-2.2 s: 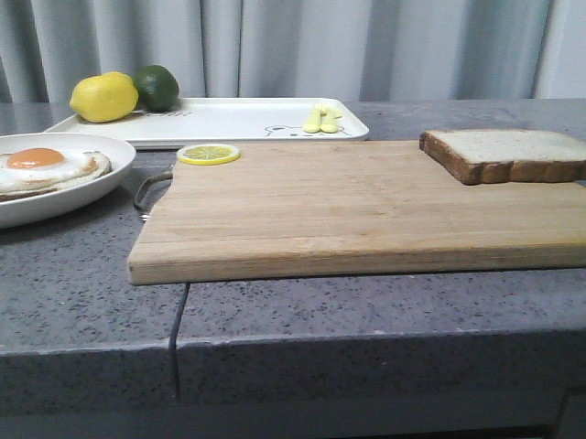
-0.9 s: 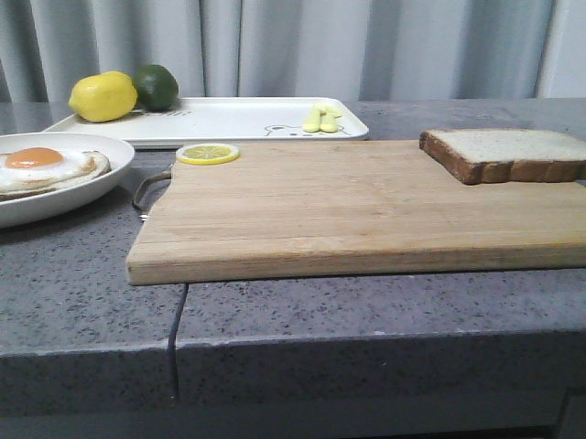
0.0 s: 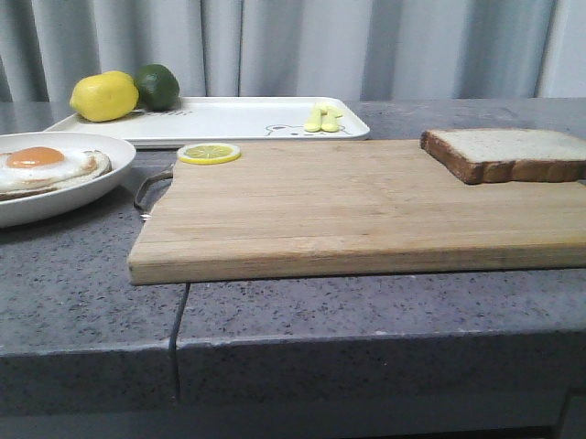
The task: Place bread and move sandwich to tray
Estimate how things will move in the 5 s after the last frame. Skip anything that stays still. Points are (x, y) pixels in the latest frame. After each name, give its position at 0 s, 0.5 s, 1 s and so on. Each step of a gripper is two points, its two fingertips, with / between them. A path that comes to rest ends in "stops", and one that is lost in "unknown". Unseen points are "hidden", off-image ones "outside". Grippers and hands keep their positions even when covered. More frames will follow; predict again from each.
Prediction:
white bread slice: (509, 155) (509, 155) (509, 155) (509, 155) (509, 155) (500, 154) (319, 111) (115, 67) (26, 116) (21, 141) (17, 146)
robot's right gripper: outside outside outside outside (554, 143)/outside (567, 150)/(577, 157) (453, 32)/(460, 42) (192, 33)/(201, 45) (82, 92)/(92, 103) (89, 120)/(99, 131) (80, 100)/(106, 124)

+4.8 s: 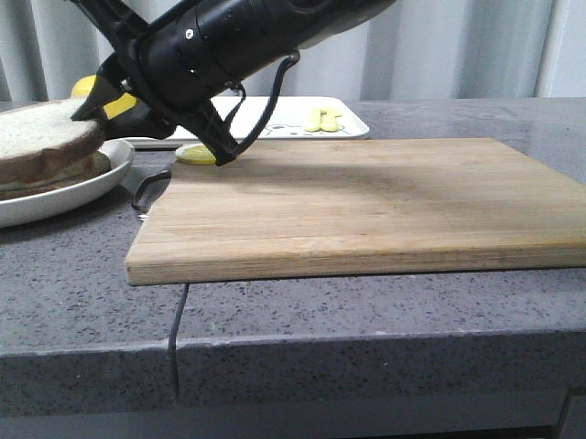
white bread slice: (18, 145) (16, 148) (16, 148) (16, 148) (16, 148) (13, 152) (52, 73) (160, 59) (189, 81) (206, 95) (207, 96)
round white plate: (26, 178) (26, 178) (26, 178) (26, 178) (26, 178) (23, 181) (57, 103) (156, 80) (184, 98) (201, 110) (201, 112)
robot's left gripper: outside outside outside outside outside outside outside (95, 57)/(96, 56) (137, 97)/(139, 96) (124, 114)/(134, 107) (104, 48)/(109, 44)
robot's right gripper: (83, 117)/(101, 134) (83, 60)/(112, 83) outside outside outside outside outside outside outside outside outside

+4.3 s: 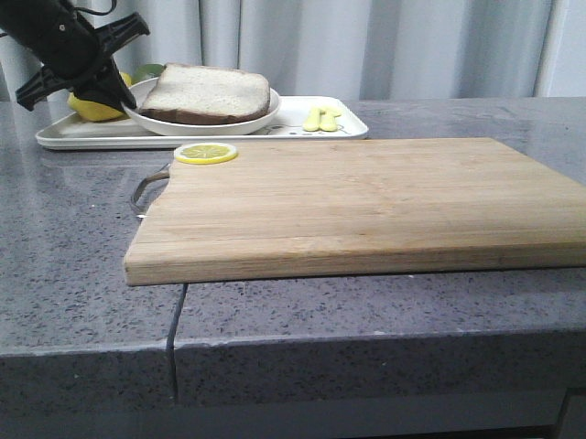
robot's left gripper: (133, 107)/(134, 106) (109, 102)/(126, 90) outside outside outside outside outside outside outside outside outside

